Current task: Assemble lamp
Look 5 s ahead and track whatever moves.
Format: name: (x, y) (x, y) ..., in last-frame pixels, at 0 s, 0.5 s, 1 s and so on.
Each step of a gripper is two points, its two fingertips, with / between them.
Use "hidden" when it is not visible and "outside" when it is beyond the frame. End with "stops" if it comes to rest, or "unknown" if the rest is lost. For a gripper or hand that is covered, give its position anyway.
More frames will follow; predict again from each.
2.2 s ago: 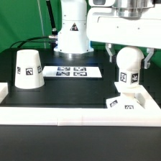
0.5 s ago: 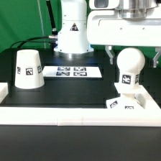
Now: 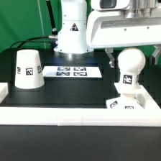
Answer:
gripper: (118, 66)/(149, 64) (118, 68)/(145, 64) (121, 69)/(141, 63) (124, 69)/(138, 63) (122, 68)/(139, 64) (118, 67)/(143, 65) (118, 65)/(144, 67) (120, 64)/(143, 68) (122, 64)/(143, 69) (117, 65)/(148, 68) (117, 66)/(149, 66)

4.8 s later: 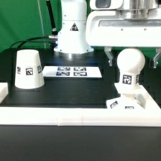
white lamp bulb: (131, 68) (131, 68) (131, 68) (131, 68) (131, 68) (131, 68) (131, 68) (130, 68) (130, 68) (130, 67) (126, 67)
white lamp base: (128, 101) (128, 101) (128, 101) (128, 101) (128, 101) (128, 101) (128, 101) (127, 101) (125, 100) (124, 99) (123, 100)
gripper: (117, 65)/(149, 67) (116, 68)/(147, 65) (119, 68)/(144, 64) (122, 69)/(140, 63) (125, 69)/(136, 63) (123, 68)/(138, 64) (119, 67)/(142, 65) (116, 65)/(143, 66) (119, 64)/(144, 68) (120, 63)/(143, 68) (116, 56)/(145, 60)

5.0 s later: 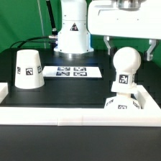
gripper: (116, 56)/(145, 60) (105, 43)/(136, 44) (105, 40)/(137, 40) (92, 43)/(124, 43) (88, 44)/(119, 44) (78, 46)/(109, 45) (43, 47)/(73, 47) (20, 48)/(50, 49) (23, 48)/(52, 49) (28, 47)/(54, 47) (29, 48)/(54, 48)

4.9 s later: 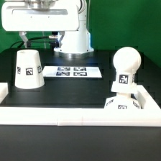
white lamp shade: (29, 70) (29, 70) (29, 70) (30, 70) (30, 70) (30, 67) (38, 60) (59, 47) (79, 39) (85, 38) (95, 33)
gripper: (30, 47)/(55, 47) (28, 49)/(52, 49) (28, 55)/(52, 55) (28, 57)/(52, 58) (38, 57)/(42, 57) (39, 57)/(41, 57) (48, 46)/(50, 46) (67, 29)/(68, 29) (93, 24)/(95, 24) (96, 26)/(98, 25) (106, 20)/(108, 20)

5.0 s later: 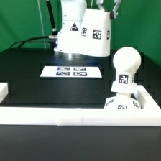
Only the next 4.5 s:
white lamp shade: (95, 33) (112, 18) (124, 21) (131, 33) (129, 37) (128, 47) (129, 59) (129, 67) (128, 71) (128, 71)
gripper: (106, 20)/(108, 20) (126, 3)/(128, 3) (141, 2)/(144, 2) (147, 17)/(149, 16) (146, 18)/(148, 18) (144, 31)/(146, 30) (145, 43)/(147, 43) (145, 48)/(147, 47) (133, 43)/(157, 42) (128, 31)/(160, 30)

